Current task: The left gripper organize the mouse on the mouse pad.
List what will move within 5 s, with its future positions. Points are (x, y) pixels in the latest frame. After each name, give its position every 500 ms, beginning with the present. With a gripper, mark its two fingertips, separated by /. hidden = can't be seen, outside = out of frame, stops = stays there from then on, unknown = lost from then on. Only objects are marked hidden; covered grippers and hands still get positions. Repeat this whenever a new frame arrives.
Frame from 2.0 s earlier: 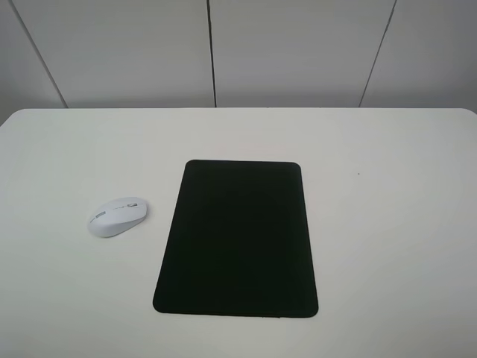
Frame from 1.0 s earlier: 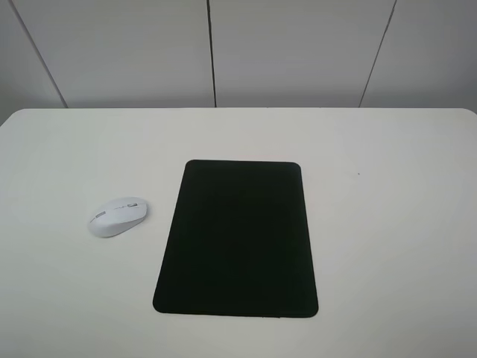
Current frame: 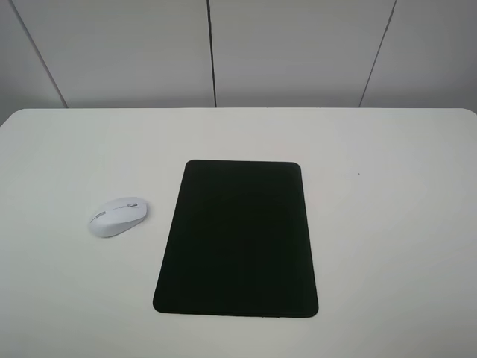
left gripper: outside outside (3, 159)/(25, 176) (40, 174)/(61, 192) (76, 189)/(96, 207) (98, 204)/(117, 223) (105, 211)/(124, 232) (109, 211)/(129, 232) (112, 213)/(130, 233) (114, 214)/(131, 231) (115, 212)/(132, 228)

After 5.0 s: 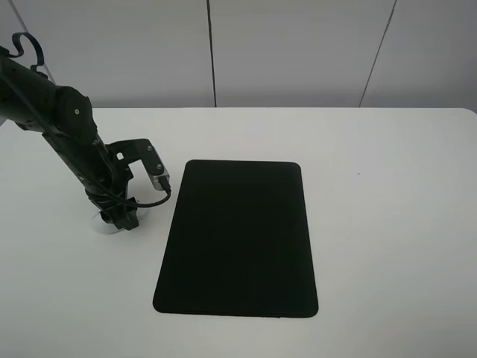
white computer mouse: (120, 215) (121, 212) (120, 194) (157, 189) (194, 188) (230, 201) (240, 211) stops
left gripper: (116, 212)/(132, 228) (116, 209)/(133, 225) (112, 193)/(136, 206) (143, 185)/(174, 194) (177, 182)/(213, 188) (211, 196)/(250, 199) (220, 206)/(260, 208) (216, 208)/(254, 209) stops

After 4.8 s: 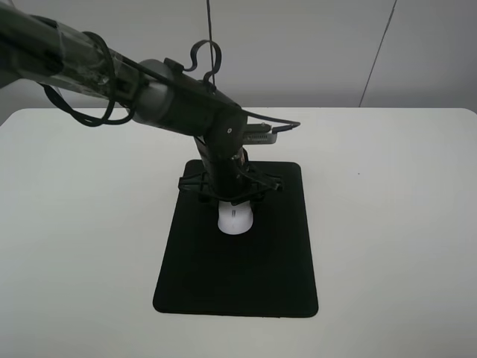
left gripper: (216, 208)/(256, 209) (211, 206)/(260, 207) (206, 191)/(260, 192) (201, 177)/(259, 177) (183, 147)/(243, 147) (151, 99)/(210, 101) (39, 90)/(104, 90) outside outside outside outside

